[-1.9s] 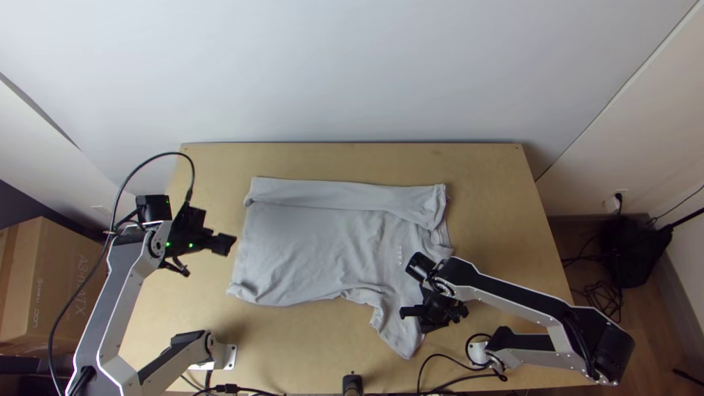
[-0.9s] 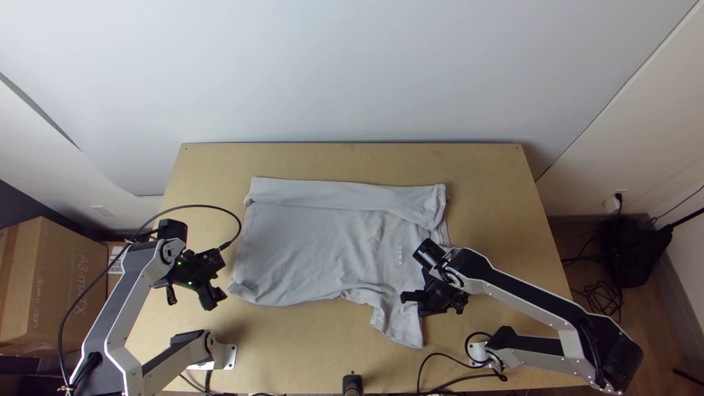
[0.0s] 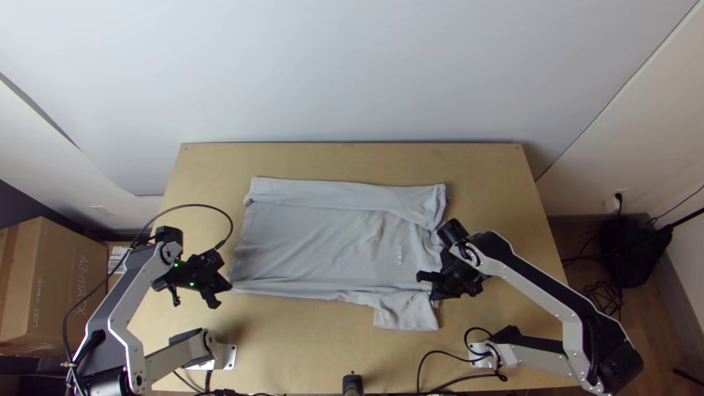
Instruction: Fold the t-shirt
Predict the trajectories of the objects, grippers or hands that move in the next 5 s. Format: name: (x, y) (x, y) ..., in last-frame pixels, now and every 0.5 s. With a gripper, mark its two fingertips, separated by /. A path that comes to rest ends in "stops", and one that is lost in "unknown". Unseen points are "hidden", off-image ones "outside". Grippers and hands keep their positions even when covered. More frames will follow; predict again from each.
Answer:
light gray t-shirt: (349, 249) (350, 246) (345, 230) (345, 223) (345, 216) stops
robot's left gripper: (227, 276)/(238, 299) (220, 270)/(233, 292) (220, 234)/(236, 255) (225, 204)/(243, 222) (237, 179)/(254, 195) (251, 173)/(268, 186) (246, 170)/(266, 180) (215, 174)/(232, 175) (235, 195)/(246, 190) (258, 198)/(272, 198) (274, 198)/(289, 200)
robot's right gripper: (415, 295)/(445, 300) (436, 296)/(468, 296) (430, 258)/(460, 260) (424, 218)/(453, 221) (427, 197)/(454, 202) (425, 191)/(451, 196) (436, 185)/(461, 191) (457, 158)/(474, 176) (463, 152)/(470, 177) stops

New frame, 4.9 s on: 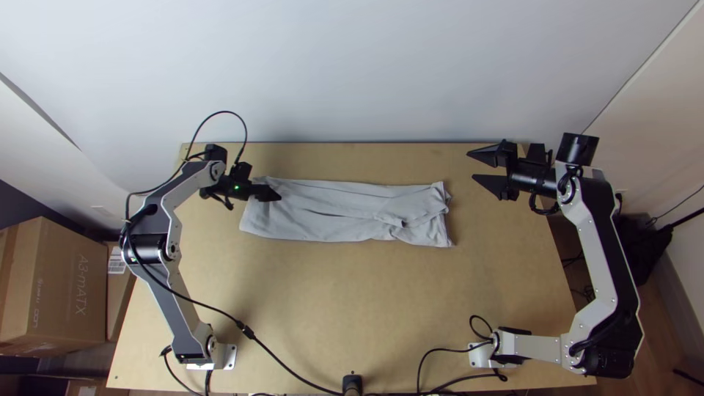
light gray t-shirt: (348, 212) (350, 212) (273, 212) (247, 207) (258, 206) (276, 207) (293, 208) stops
robot's left gripper: (269, 198)/(284, 199) (272, 200)/(289, 201) (193, 204)/(215, 204) (151, 173)/(182, 188) (240, 166)/(260, 192) (296, 176)/(312, 202) (338, 177)/(355, 202) (300, 144)/(330, 163) (277, 196)/(300, 214) (274, 194)/(295, 215) (287, 199)/(306, 222)
robot's right gripper: (467, 150)/(473, 174) (470, 148)/(475, 173) (470, 157)/(479, 180) (474, 164)/(488, 184) (490, 171)/(504, 191) (489, 183)/(503, 201) (467, 199)/(482, 215) (393, 205)/(414, 219) (351, 194)/(375, 209) (338, 195)/(362, 209) (349, 183)/(373, 199)

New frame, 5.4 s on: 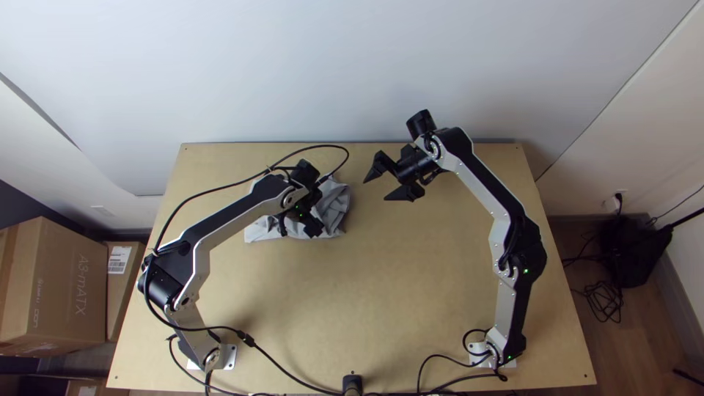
light gray t-shirt: (297, 208) (298, 209) (297, 209) (297, 209) (297, 209) (296, 208) (297, 204) (298, 204) (298, 205) (309, 202) (361, 186)
robot's left gripper: (298, 209)/(317, 230) (317, 225)/(337, 245) (322, 214)/(345, 229) (256, 160)/(285, 168) (232, 157)/(262, 164) (213, 160)/(245, 167) (208, 170)/(240, 176) (208, 174)/(240, 180) (209, 177)/(241, 184) (204, 180)/(236, 186) (201, 180)/(233, 187)
robot's right gripper: (362, 180)/(384, 198) (371, 176)/(392, 195) (376, 180)/(397, 200) (346, 195)/(367, 211) (336, 196)/(357, 209) (331, 184)/(352, 195) (328, 165)/(349, 176) (327, 160)/(347, 169) (334, 181)/(354, 190) (308, 198)/(329, 204) (338, 193)/(358, 199)

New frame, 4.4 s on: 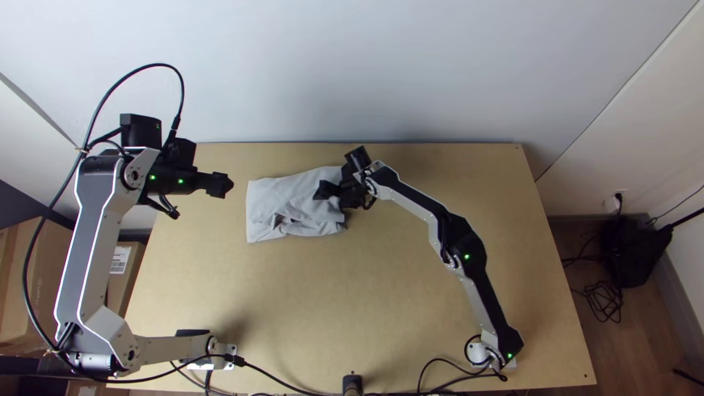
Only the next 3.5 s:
light gray t-shirt: (298, 205) (350, 189) (403, 174) (489, 175) stops
robot's left gripper: (205, 180)/(237, 186) (201, 181)/(233, 187) (201, 180)/(234, 186) (203, 180)/(235, 186) (187, 157)/(223, 162) (83, 116)/(140, 112) (85, 203)/(141, 197) (147, 227)/(192, 224)
robot's right gripper: (312, 196)/(333, 203) (323, 198)/(343, 203) (418, 171)/(434, 184) (505, 177)/(517, 195) (559, 158)/(583, 173) (618, 78)/(673, 86) (624, 204)/(697, 212) (535, 224)/(580, 225)

